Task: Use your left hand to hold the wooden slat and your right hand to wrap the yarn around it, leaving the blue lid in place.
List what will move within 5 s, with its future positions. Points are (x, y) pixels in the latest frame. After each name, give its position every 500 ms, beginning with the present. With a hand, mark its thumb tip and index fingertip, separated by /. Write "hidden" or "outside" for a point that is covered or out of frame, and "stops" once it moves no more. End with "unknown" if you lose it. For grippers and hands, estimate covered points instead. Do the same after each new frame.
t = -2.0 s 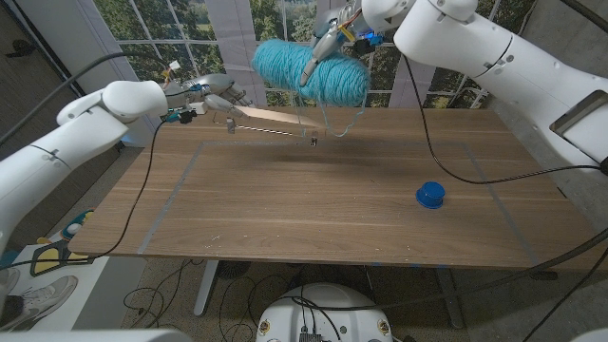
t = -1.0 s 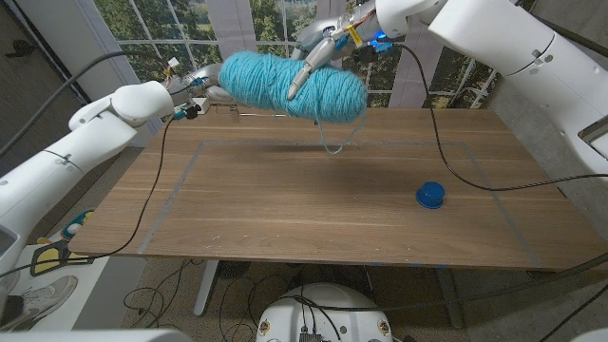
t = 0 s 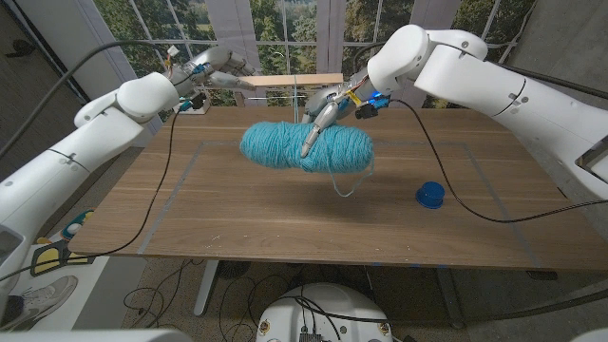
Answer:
turquoise yarn skein: (307, 147) (319, 156) (329, 157) (337, 147) (345, 136) (345, 121) (340, 101) (336, 82) (334, 60) (331, 46) (324, 45)
wooden slat hanger with clips: (289, 85) (297, 83) (301, 84) (302, 91) (303, 98) (303, 105) (301, 113) (298, 121) (294, 129) (290, 132) (284, 124)
left robot hand: (256, 88)/(257, 72) (261, 86)/(264, 72) (265, 87)/(269, 74) (266, 94)/(271, 80) (267, 100)/(272, 87) (266, 105)/(274, 93) (264, 111)/(273, 100) (262, 117)/(271, 107) (260, 123)/(269, 115) (256, 126)/(265, 117) (252, 120)/(259, 110)
right robot hand: (303, 156)/(303, 127) (313, 162)/(316, 137) (321, 161)/(328, 139) (328, 149)/(337, 129) (335, 137)/(346, 119) (338, 120)/(349, 105) (335, 102)/(346, 88) (325, 90)/(343, 70) (324, 71)/(342, 48) (322, 58)/(342, 31) (316, 59)/(333, 26)

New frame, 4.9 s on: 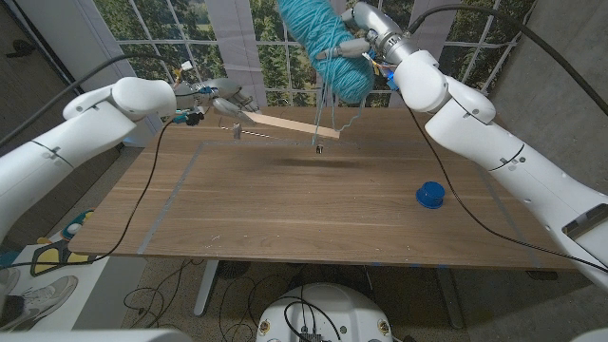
turquoise yarn skein: (325, 44) (321, 51) (328, 69) (334, 87) (339, 99) (341, 103) (340, 107) (335, 122) (334, 133) (335, 144) (338, 147)
wooden slat hanger with clips: (285, 126) (280, 116) (275, 105) (270, 94) (269, 93) (267, 95) (262, 105) (259, 121) (256, 135) (253, 146) (248, 154)
left robot hand: (253, 122)/(260, 112) (249, 114)/(254, 104) (247, 107)/(250, 95) (246, 100)/(247, 87) (245, 100)/(247, 87) (243, 103)/(244, 90) (237, 111)/(238, 100) (235, 125)/(237, 114) (231, 137)/(233, 126) (226, 145)/(230, 134) (227, 148)/(228, 133)
right robot hand: (316, 56)/(334, 24) (313, 69)/(328, 34) (319, 85)/(332, 51) (325, 101)/(335, 68) (330, 110)/(340, 79) (331, 114)/(340, 83) (330, 120)/(339, 89) (327, 132)/(334, 105) (325, 143)/(333, 118) (327, 153)/(334, 128) (331, 154)/(337, 130)

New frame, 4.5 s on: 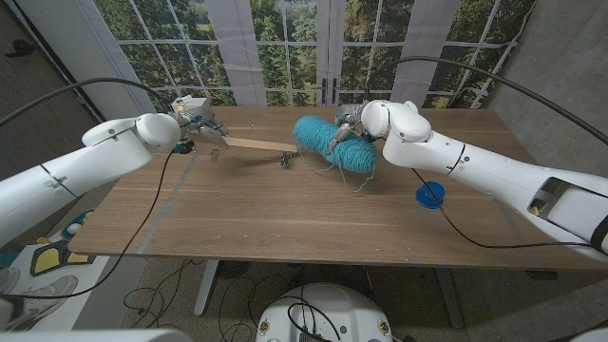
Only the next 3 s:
wooden slat hanger with clips: (253, 146) (248, 154) (244, 161) (239, 168) stops
left robot hand: (226, 145)/(230, 134) (227, 148)/(228, 133) (228, 150)/(226, 133) (229, 152)/(224, 132) (225, 141)/(221, 120) (220, 132)/(217, 114) (219, 123)/(213, 105)
right robot hand: (327, 153)/(334, 128) (331, 154)/(337, 130) (335, 155)/(339, 133) (339, 157)/(342, 135) (331, 144)/(341, 123) (333, 114)/(342, 103) (326, 93)/(334, 83)

